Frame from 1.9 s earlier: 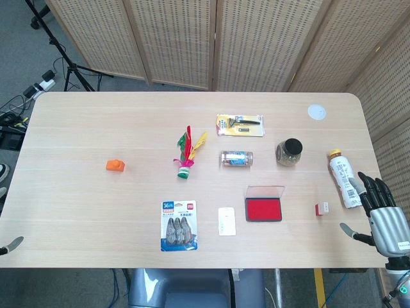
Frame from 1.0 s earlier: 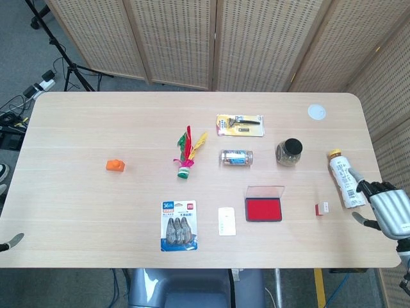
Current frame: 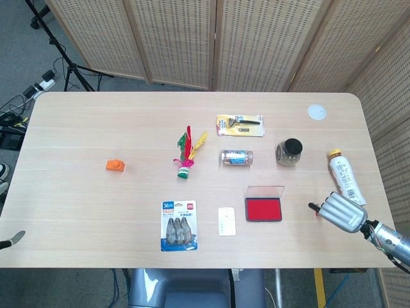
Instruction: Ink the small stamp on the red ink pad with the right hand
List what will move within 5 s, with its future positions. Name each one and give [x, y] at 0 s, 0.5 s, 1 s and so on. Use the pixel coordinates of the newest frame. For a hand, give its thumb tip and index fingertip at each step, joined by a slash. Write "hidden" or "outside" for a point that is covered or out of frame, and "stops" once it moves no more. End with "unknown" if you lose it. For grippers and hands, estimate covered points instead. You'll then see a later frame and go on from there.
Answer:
small red and white stamp: [322, 209] hidden [322, 209] [322, 209] [321, 209] [316, 208] [313, 208] [314, 207] [314, 207] [312, 205] [305, 198]
right robot hand: [326, 212]/[313, 207] [324, 211]/[311, 207] [324, 211]/[315, 205] [323, 211]/[316, 204] [322, 210]/[314, 203] [316, 209]/[307, 201] [316, 209]/[307, 200] [319, 209]/[312, 201] [319, 208]/[313, 201] [317, 207]/[311, 198] [311, 201]/[305, 192]

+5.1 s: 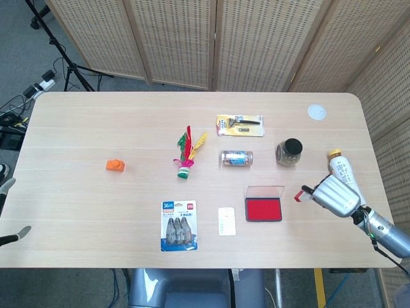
small red and white stamp: [303, 196] [273, 205] [267, 208] [270, 209] [268, 212] [267, 212] [267, 212] [276, 205] [289, 198] [297, 201] [301, 202]
right robot hand: [309, 199]/[304, 191] [278, 208]/[269, 201] [271, 210]/[259, 203] [274, 210]/[263, 203] [272, 213]/[261, 206] [271, 214]/[260, 207] [271, 213]/[260, 206] [280, 206]/[271, 199] [293, 201]/[286, 193] [301, 203]/[296, 194] [306, 205]/[300, 195]

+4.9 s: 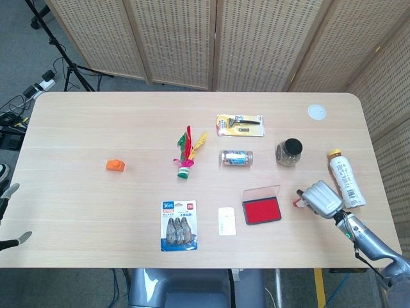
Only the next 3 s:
small red and white stamp: [300, 202] [302, 203] [302, 205] [304, 207] [307, 208] stops
right robot hand: [305, 205]/[299, 194] [307, 205]/[300, 195] [307, 205]/[300, 196] [310, 207]/[302, 197] [315, 208]/[306, 198] [319, 210]/[309, 199] [327, 212]/[318, 175]

